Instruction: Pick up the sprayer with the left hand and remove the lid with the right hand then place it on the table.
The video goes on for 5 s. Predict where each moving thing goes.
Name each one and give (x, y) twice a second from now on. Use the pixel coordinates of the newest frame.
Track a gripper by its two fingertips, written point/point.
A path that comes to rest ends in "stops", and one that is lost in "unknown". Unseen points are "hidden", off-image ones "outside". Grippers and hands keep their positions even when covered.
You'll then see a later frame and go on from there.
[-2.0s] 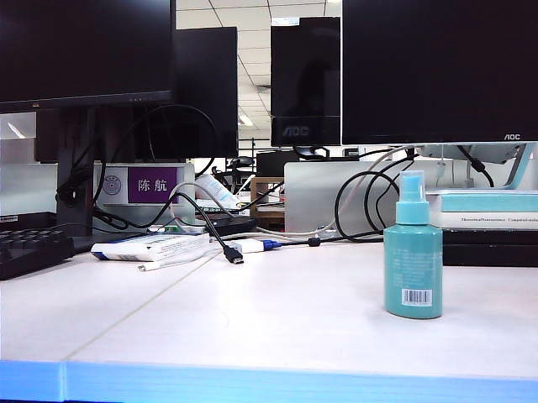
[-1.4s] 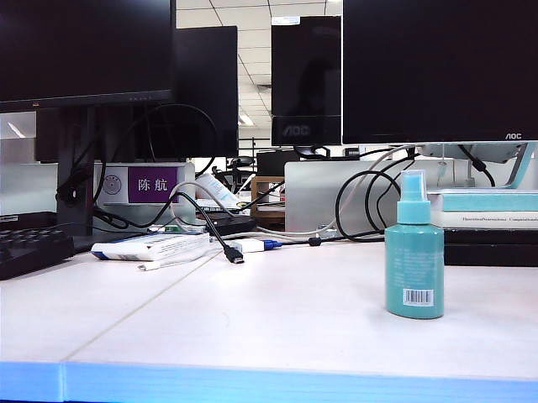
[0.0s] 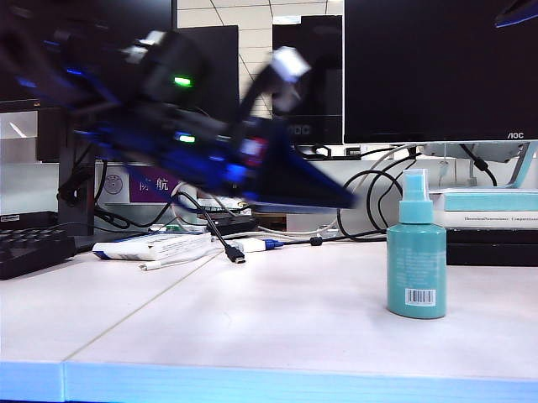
teal spray bottle: (414, 254) (419, 255) (415, 248) (422, 65) (411, 134) (448, 119) (479, 104) (456, 80) (438, 88) (409, 120) (357, 199)
clear plastic lid: (414, 185) (419, 185) (415, 181) hidden (419, 58) (451, 35) (479, 13) hidden (507, 22) (507, 49) (527, 126)
robot's left gripper: (346, 208)/(364, 202) (419, 252)/(454, 252) (446, 269)/(466, 263) (458, 67)/(468, 35) (461, 137)/(467, 98) (534, 109)/outside (520, 121)/(532, 77) (483, 98)/(490, 54) (483, 89)/(489, 46) (455, 112)/(467, 77) (368, 213)/(389, 212)
robot's right gripper: (499, 3)/outside (499, 6)/outside (497, 8)/outside (488, 22)/(527, 98) outside/(500, 76) outside/(461, 31) (460, 9)/(464, 27) outside/(470, 13) outside/(474, 5) (486, 10)/(494, 21) (516, 107)/(528, 114)

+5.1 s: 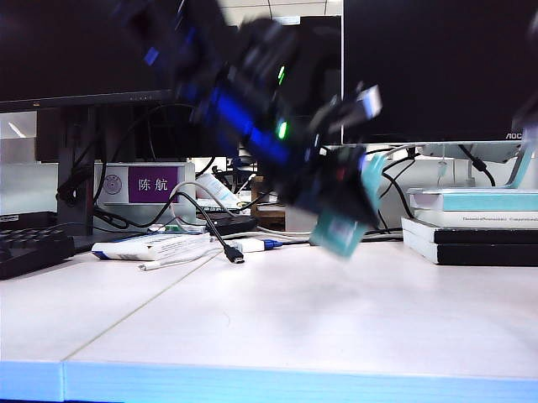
teal spray bottle: (351, 210) (317, 178) (293, 191) (286, 237) (287, 240) (282, 242) stops
clear plastic lid: (530, 137) (510, 223) (492, 253) (483, 259) (489, 275) (488, 280) stops
robot's left gripper: (365, 222)/(387, 222) (338, 137)/(362, 133) (296, 195)/(319, 190) (299, 246)/(322, 242) (295, 250)/(327, 244) (286, 208)/(335, 194) outside outside outside outside outside
robot's right gripper: (513, 123)/(525, 130) (481, 219)/(493, 224) (467, 273)/(478, 277) (458, 256)/(469, 260) (444, 276)/(474, 287) (418, 226)/(473, 249) (463, 15)/(500, 42) outside outside outside outside

